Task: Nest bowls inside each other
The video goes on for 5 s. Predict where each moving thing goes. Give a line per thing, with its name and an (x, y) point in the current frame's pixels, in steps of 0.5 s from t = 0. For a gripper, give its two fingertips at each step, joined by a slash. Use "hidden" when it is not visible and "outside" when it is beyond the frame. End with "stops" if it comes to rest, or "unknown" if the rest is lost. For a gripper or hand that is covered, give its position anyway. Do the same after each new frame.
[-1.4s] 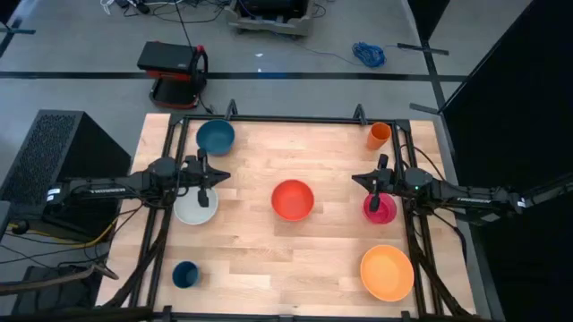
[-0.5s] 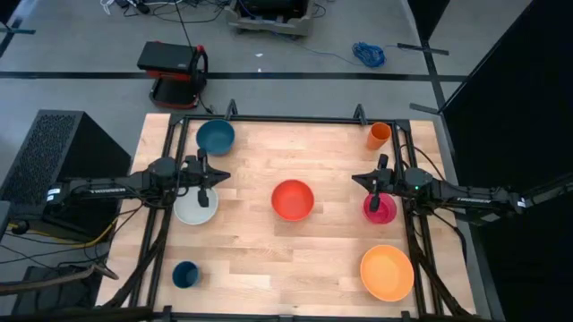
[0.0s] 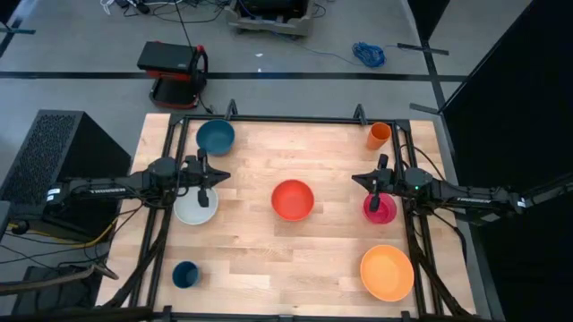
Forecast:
robot's left gripper: (231, 176)/(231, 176) (231, 176)/(231, 176) (231, 176)/(231, 176) (231, 176)/(231, 176) (231, 176)/(231, 176) (231, 174)/(231, 174) (231, 173)/(231, 173) (230, 168)/(230, 168) (225, 157)/(225, 157) (233, 155)/(233, 155) (234, 155)/(234, 155)
robot's right gripper: (352, 177)/(352, 177) (352, 177)/(352, 177) (352, 177)/(352, 177) (352, 177)/(352, 177) (352, 177)/(352, 177) (352, 177)/(352, 177) (352, 176)/(352, 176) (363, 159)/(363, 159) (378, 161)/(378, 161) (374, 173)/(374, 173) (373, 181)/(373, 181)

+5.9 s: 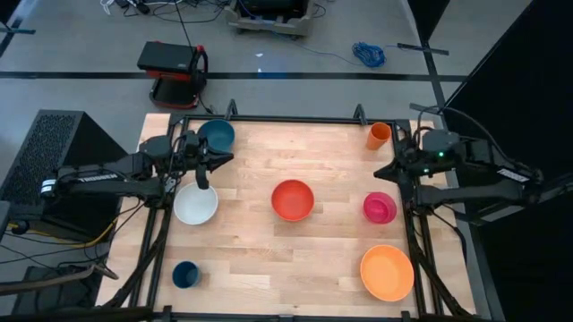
robot's right gripper: (375, 176)/(375, 176) (390, 168)/(390, 168) (384, 171)/(384, 171) (394, 182)/(394, 182) (401, 191)/(401, 191) (394, 221)/(394, 221) (387, 232)/(387, 232) (386, 239)/(383, 232) (387, 253)/(382, 240) (386, 258)/(383, 248) (383, 252)/(383, 251)

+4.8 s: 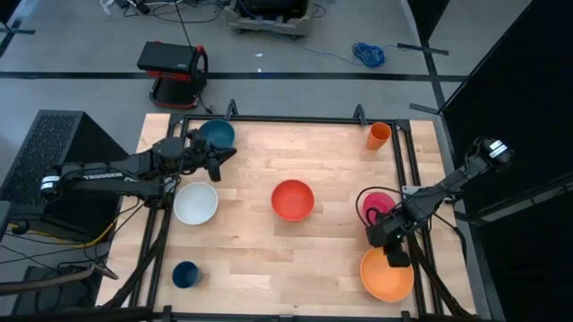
orange bowl: (387, 273) (377, 267) (352, 231) (337, 209) (335, 209) (327, 205) (316, 199) (315, 203) stops
red bowl: (293, 199) (293, 199) (293, 199) (292, 199) (290, 199) (281, 197) (271, 195) stops
robot's right gripper: (385, 255)/(384, 251) (372, 244)/(372, 244) (347, 213)/(347, 213) (341, 190)/(341, 190) (336, 191)/(336, 191) (328, 187)/(328, 187) (319, 181)/(319, 181) (317, 187)/(317, 187) (318, 188)/(318, 188) (310, 186)/(311, 181) (295, 171)/(297, 164)

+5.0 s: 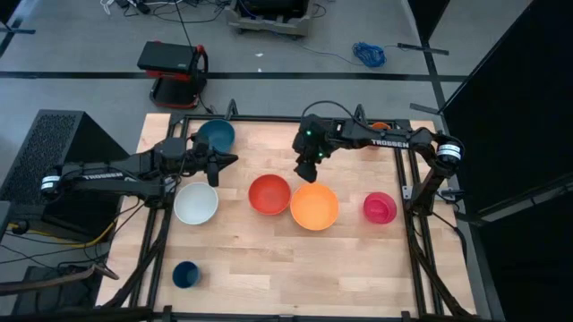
red bowl: (269, 194) (269, 194) (270, 195) (272, 198) (274, 201) (283, 201) (300, 196) (313, 192) (321, 192) (328, 198) (326, 202)
robot's right gripper: (295, 171)/(297, 164) (288, 180)/(290, 173) (283, 190)/(285, 182) (283, 190)/(285, 185) (283, 188)/(283, 187) (281, 183)/(281, 183) (295, 174)/(295, 174) (317, 175)/(317, 175) (324, 177)/(324, 177) (332, 177)/(332, 177) (335, 183)/(335, 183)

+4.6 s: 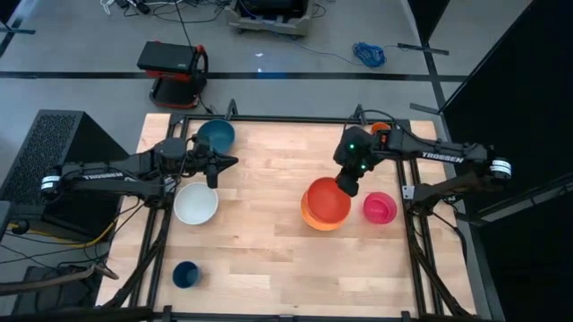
orange bowl: (324, 207) (324, 207) (323, 207) (313, 205) (303, 199) (303, 199) (304, 201) (305, 203) stops
red bowl: (329, 199) (326, 202) (323, 205) (313, 202) (302, 192) (307, 196) (306, 199) (305, 202) stops
robot's right gripper: (333, 178)/(333, 178) (334, 184)/(334, 184) (328, 187)/(328, 187) (318, 188)/(318, 188) (314, 182)/(314, 182) (315, 180)/(315, 180) (313, 183)/(313, 183) (310, 185)/(310, 185) (309, 184)/(309, 184) (313, 187)/(313, 186) (306, 184)/(308, 180)

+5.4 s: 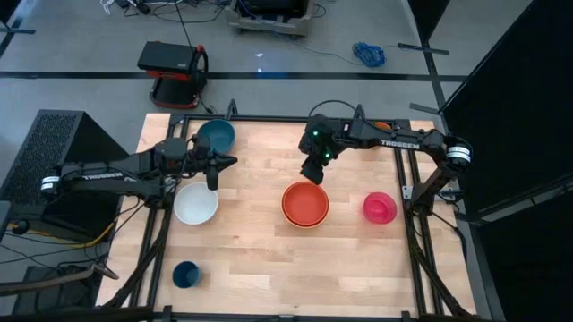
teal bowl: (216, 137) (216, 137) (216, 137) (216, 137) (216, 137) (221, 135) (235, 131) (250, 128) (281, 143) (301, 169) (304, 189)
robot's left gripper: (237, 159)/(237, 159) (216, 148)/(217, 150) (215, 140)/(220, 151) (214, 143)/(219, 156) (218, 144)/(223, 157) (217, 149)/(220, 158) (216, 157)/(216, 157) (238, 147)/(238, 147) (277, 158)/(277, 158) (293, 193)/(293, 193) (292, 208)/(292, 208)
robot's right gripper: (301, 174)/(302, 169) (307, 157)/(309, 153) (318, 138)/(320, 133) (343, 133)/(343, 130) (349, 133)/(348, 129) stops

